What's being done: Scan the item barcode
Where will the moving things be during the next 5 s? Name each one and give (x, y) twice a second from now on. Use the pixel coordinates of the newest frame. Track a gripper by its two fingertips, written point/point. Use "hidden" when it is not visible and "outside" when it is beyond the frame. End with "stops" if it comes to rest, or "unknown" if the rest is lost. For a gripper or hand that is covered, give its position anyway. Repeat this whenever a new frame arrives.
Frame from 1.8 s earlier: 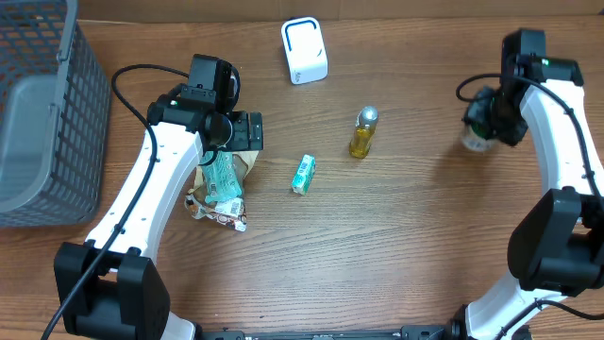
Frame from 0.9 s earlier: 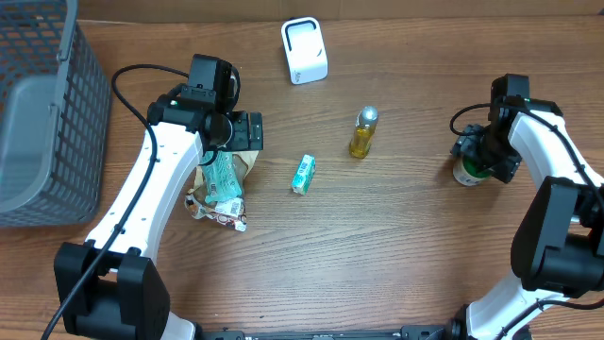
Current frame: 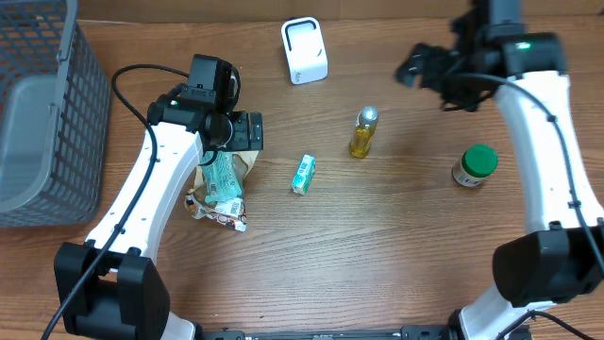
bottle of yellow liquid: (363, 132) (363, 132) (363, 132) (363, 132) (363, 132) (365, 134) (372, 152) (374, 168) (375, 175) stops
robot's right gripper: (395, 78)/(437, 94) (352, 103)/(396, 111) (355, 122)/(380, 126) (360, 123)/(376, 125) (355, 116)/(378, 120) (361, 120)/(373, 122) (371, 136)/(383, 137) (365, 157)/(378, 156) (366, 157)/(379, 157) (366, 157)/(379, 157) (370, 165)/(383, 164)

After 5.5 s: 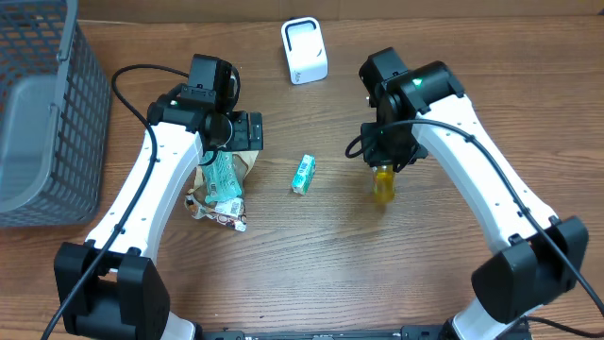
bottle of yellow liquid: (384, 177) (380, 163) (378, 162) (374, 174) hidden hidden (383, 186) (380, 190) stops
robot's right gripper: (375, 161)/(389, 160) (375, 148)/(388, 148) (379, 150)/(394, 149) (367, 167)/(379, 167) (364, 171)/(376, 170) (367, 179)/(380, 177) (379, 180)/(391, 181) (363, 180)/(400, 182) (357, 167)/(404, 169) (363, 172)/(407, 174) (359, 165)/(405, 168)

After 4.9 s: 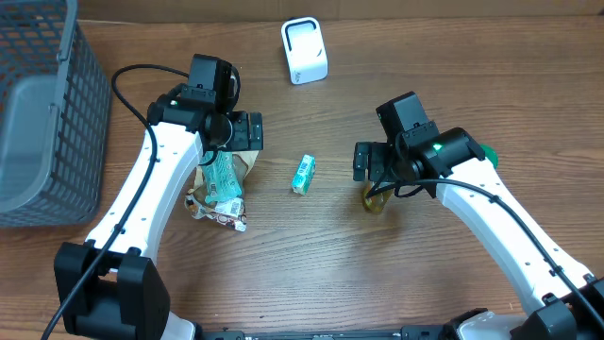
robot's right gripper: (359, 165)/(405, 167) (361, 166)/(403, 167) (362, 165)/(400, 166) (364, 165)/(398, 165) (363, 168)/(396, 169) (363, 168)/(395, 168) (366, 172)/(395, 172) (369, 181)/(398, 180) (368, 182)/(395, 181) stops

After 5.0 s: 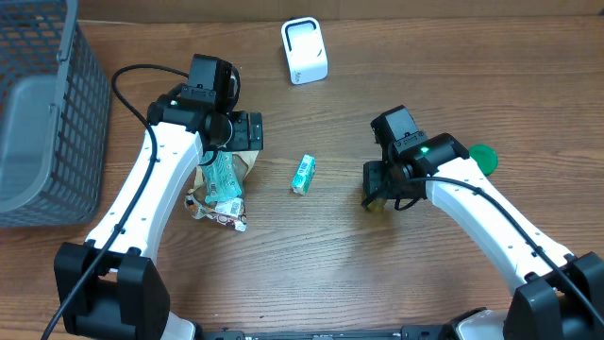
bottle of yellow liquid: (379, 190) (379, 190) (364, 190) (326, 195) stops
robot's left gripper: (210, 139)/(256, 136) (210, 139)/(256, 136) (210, 139)/(256, 136) (210, 139)/(256, 136) (210, 139)/(256, 136) (182, 128)/(228, 120) (121, 142)/(161, 118) stops
robot's right gripper: (368, 187)/(394, 186) (370, 184)/(390, 183) (363, 180)/(379, 181) (333, 184)/(341, 184) (330, 185)/(336, 185) stops

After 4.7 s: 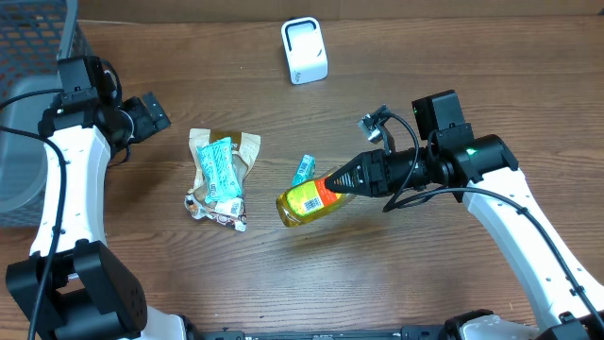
bottle of yellow liquid: (319, 197) (323, 197) (342, 185) hidden hidden hidden (305, 17) (314, 13) (309, 26) (307, 25) hidden
robot's right gripper: (330, 184)/(336, 184) (333, 185)/(340, 185) (348, 173)/(358, 173) (369, 76)/(382, 74) (330, 15)/(344, 8) (301, 21)/(309, 11) (300, 24)/(307, 14) (308, 22)/(316, 12) (303, 34)/(310, 24) (314, 23)/(325, 15) (389, 116)/(404, 115)

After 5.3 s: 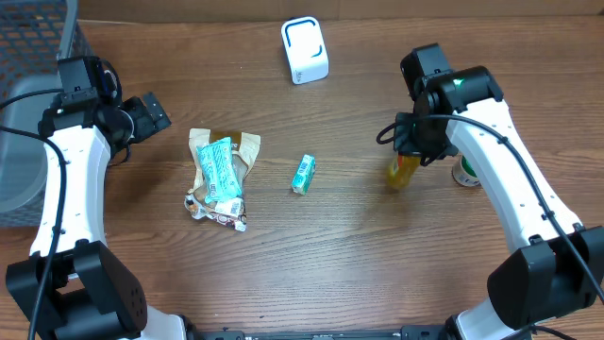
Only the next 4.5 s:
bottle of yellow liquid: (406, 165) (425, 187) (433, 172) (437, 158) (438, 154) (445, 154) (449, 152) stops
robot's right gripper: (407, 151)/(421, 152) (425, 173)/(439, 175) (437, 152)/(451, 154) (438, 144)/(452, 147) (438, 144)/(451, 146) (441, 143)/(471, 148) (442, 88)/(485, 95) (366, 98)/(398, 108) (282, 124)/(325, 125) (252, 142)/(289, 138)

